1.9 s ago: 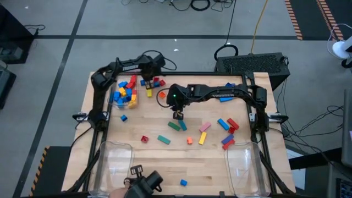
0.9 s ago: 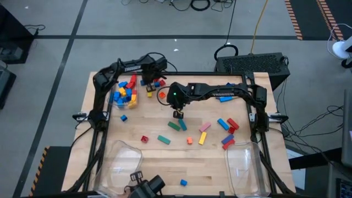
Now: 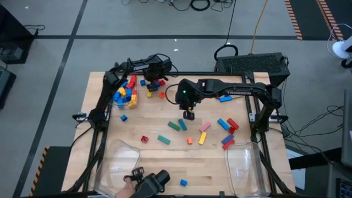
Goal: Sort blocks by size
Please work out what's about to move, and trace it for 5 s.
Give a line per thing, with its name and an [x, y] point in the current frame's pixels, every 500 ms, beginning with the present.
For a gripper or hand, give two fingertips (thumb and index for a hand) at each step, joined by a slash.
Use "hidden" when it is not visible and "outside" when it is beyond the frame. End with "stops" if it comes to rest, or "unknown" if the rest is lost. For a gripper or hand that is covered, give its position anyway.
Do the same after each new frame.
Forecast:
dark blue cube: [143, 83] [143, 83] [144, 83] [147, 85] [149, 88] [147, 88] [146, 88] [145, 89] [146, 85] hidden hidden
human hand: [134, 190]/[128, 179] [131, 189]/[125, 178] [135, 189]/[129, 179] [137, 193]/[133, 183] [139, 197]/[135, 186] [137, 195]/[133, 184] [135, 193]/[132, 183] [135, 192]/[130, 183] [135, 195]/[131, 186] outside outside
robot's left gripper: [144, 77]/[146, 86] [140, 78]/[142, 86] [143, 80]/[144, 86] [146, 84]/[147, 89] [150, 84]/[151, 90] [148, 82]/[149, 91] [146, 80]/[147, 89] [144, 85]/[145, 92] [145, 85]/[146, 88] [147, 75]/[148, 78] [142, 95]/[144, 98]

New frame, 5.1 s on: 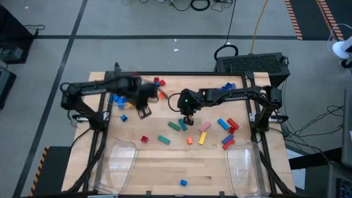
robot's left gripper: [141, 102]/[142, 105] [126, 130]/[129, 133] [124, 145]/[127, 148] [114, 145]/[119, 150] [100, 143]/[106, 147] [110, 137]/[115, 142] [119, 117]/[124, 122] [119, 116]/[125, 120] [120, 113]/[128, 120] [119, 117]/[126, 122] [124, 119]/[127, 121]

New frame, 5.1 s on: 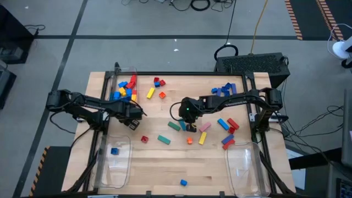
robot's left gripper: [124, 118]/[127, 120] [127, 117]/[129, 120] [121, 138]/[124, 140] [115, 148]/[118, 151] [116, 149]/[119, 152] [116, 147]/[120, 152] [122, 126]/[126, 132] [138, 102]/[143, 108] [151, 86]/[155, 90] [155, 76]/[161, 81] [152, 73]/[160, 77]

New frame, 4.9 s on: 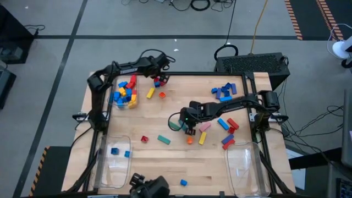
robot's left gripper: [152, 73]/[160, 77] [152, 75]/[160, 79] [152, 77]/[160, 81] [154, 78]/[159, 81] [156, 79]/[159, 82] [155, 86]/[158, 89] [147, 116]/[151, 120] [130, 141]/[134, 145] [116, 145]/[120, 149] [115, 143]/[121, 148] [120, 138]/[126, 146]

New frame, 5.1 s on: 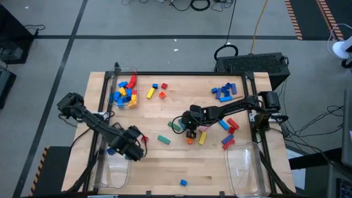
human hand: outside outside outside [139, 197]/[135, 193] [142, 197]/[139, 189] [141, 197]/[138, 186] [141, 197]/[139, 186] [142, 197]/[139, 190] outside outside outside
robot's left gripper: [123, 136]/[128, 144] [142, 112]/[144, 121] [152, 87]/[154, 95] [154, 84]/[154, 91] [156, 82]/[156, 89] [155, 81]/[156, 88] [155, 84]/[155, 90] [156, 84]/[157, 86] [154, 88]/[156, 91] [145, 103]/[147, 106] [131, 129]/[133, 132]

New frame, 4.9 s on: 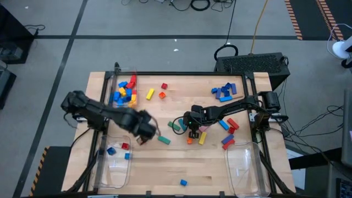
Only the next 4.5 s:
robot's left gripper: [135, 124]/[137, 128] [121, 141]/[123, 144] [119, 145]/[121, 148] [116, 141]/[120, 149] [118, 140]/[121, 148] [135, 122]/[137, 131] [151, 98]/[155, 105] [162, 79]/[169, 84] stops

